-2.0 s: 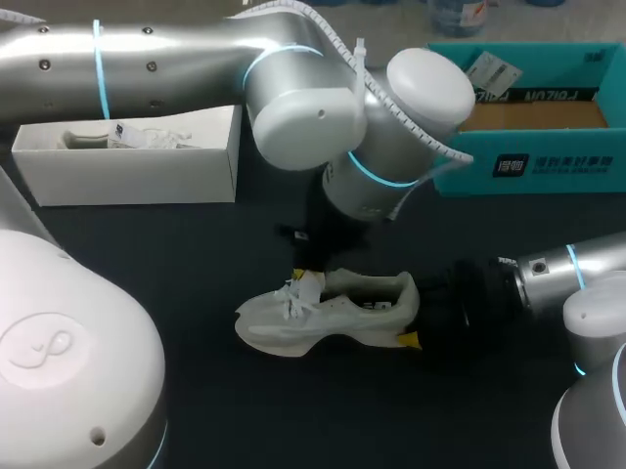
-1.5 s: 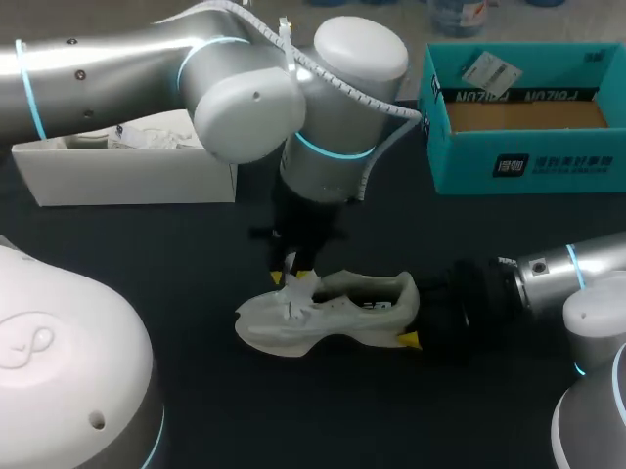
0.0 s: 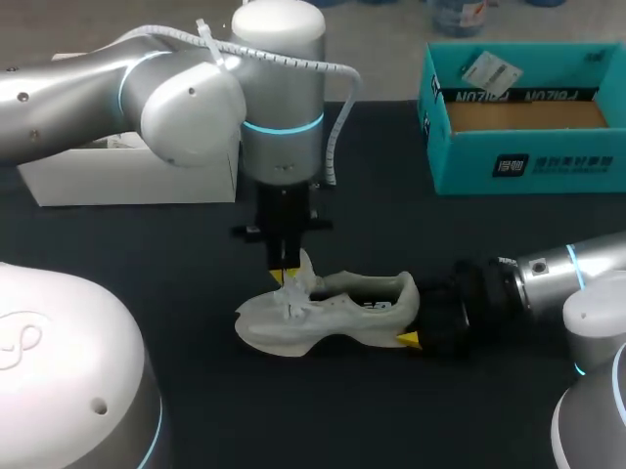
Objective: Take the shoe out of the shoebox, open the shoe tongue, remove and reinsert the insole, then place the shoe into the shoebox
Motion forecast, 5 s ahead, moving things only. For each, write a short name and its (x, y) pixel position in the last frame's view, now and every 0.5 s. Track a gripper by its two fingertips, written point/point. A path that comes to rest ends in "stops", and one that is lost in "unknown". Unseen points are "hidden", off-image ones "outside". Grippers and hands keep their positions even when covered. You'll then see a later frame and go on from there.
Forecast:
robot's left gripper: (281, 281)/(284, 280) (273, 287)/(275, 286) (253, 266)/(289, 260) (229, 224)/(284, 220) (222, 217)/(278, 216) (226, 224)/(281, 225) (226, 224)/(281, 224) (225, 223)/(280, 223) (226, 221)/(281, 221) (225, 222)/(280, 224) (242, 220)/(295, 232)

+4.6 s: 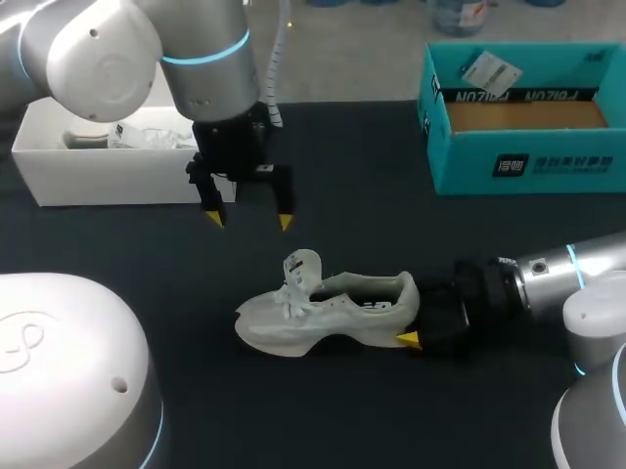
robot's left gripper: (227, 222)/(282, 225) (248, 221)/(299, 238) (276, 246)/(309, 280) (290, 245)/(296, 291) (312, 254)/(311, 291) (340, 285)/(340, 286) (353, 285)/(353, 286) (353, 290)/(353, 291) (352, 298)/(352, 299) (351, 318)/(351, 319) (355, 309)/(355, 324)

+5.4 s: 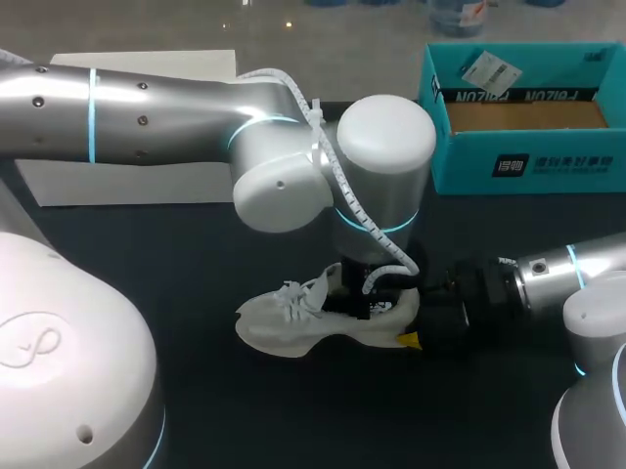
robot's left gripper: (357, 299)/(357, 314) (354, 315)/(354, 327) (354, 320)/(354, 321) (354, 308)/(354, 309) (345, 298)/(345, 299) (340, 304)/(340, 304) (357, 315)/(357, 317) (359, 305)/(360, 321) (356, 306)/(357, 320) (357, 318)/(357, 319) (356, 316)/(356, 317)

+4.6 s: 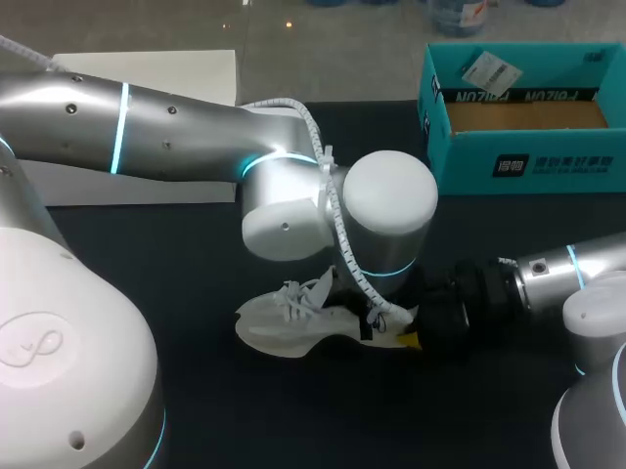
robot's left gripper: (357, 318)/(357, 319) (356, 315)/(356, 316) (356, 306)/(356, 307) (347, 302)/(347, 302) (354, 314)/(354, 315) (364, 309)/(364, 321) (360, 309)/(361, 322) (360, 323)/(360, 324) (357, 321)/(358, 322) (355, 310)/(355, 311) (353, 298)/(353, 299)

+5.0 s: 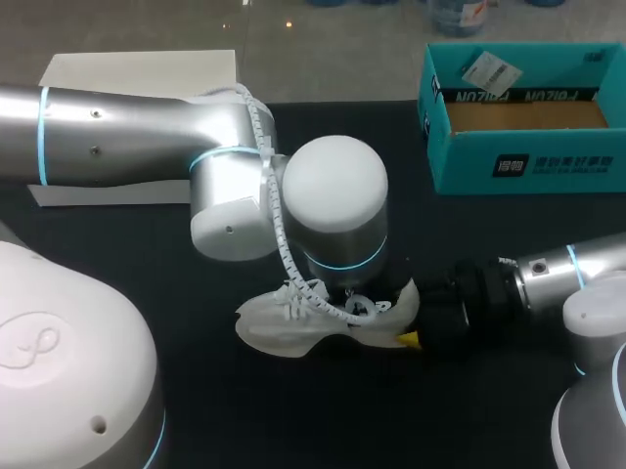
robot's left gripper: (353, 298)/(353, 299) (352, 308)/(352, 309) (362, 313)/(362, 317) (362, 307)/(362, 321) (358, 317)/(357, 329) (355, 323)/(355, 324) (354, 321)/(354, 322) (352, 314)/(352, 315) (350, 302)/(350, 303) (346, 295)/(346, 295) (348, 297)/(348, 298)

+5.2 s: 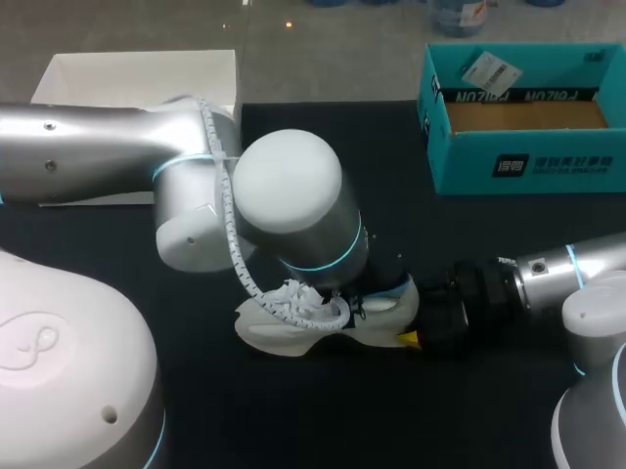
blue and black insole: (335, 307) (339, 306) (343, 305) (347, 304) (357, 300) (364, 292) (371, 274) (372, 232) (356, 187) (347, 181) (347, 181)
robot's left gripper: (356, 297)/(356, 298) (367, 292)/(368, 299) (361, 290)/(364, 310) (360, 292)/(363, 311) (374, 292)/(377, 307) (383, 290)/(384, 294) (394, 249)/(396, 252) (391, 192)/(392, 195) (368, 142)/(370, 144) (360, 142)/(362, 143) (360, 123)/(361, 125)

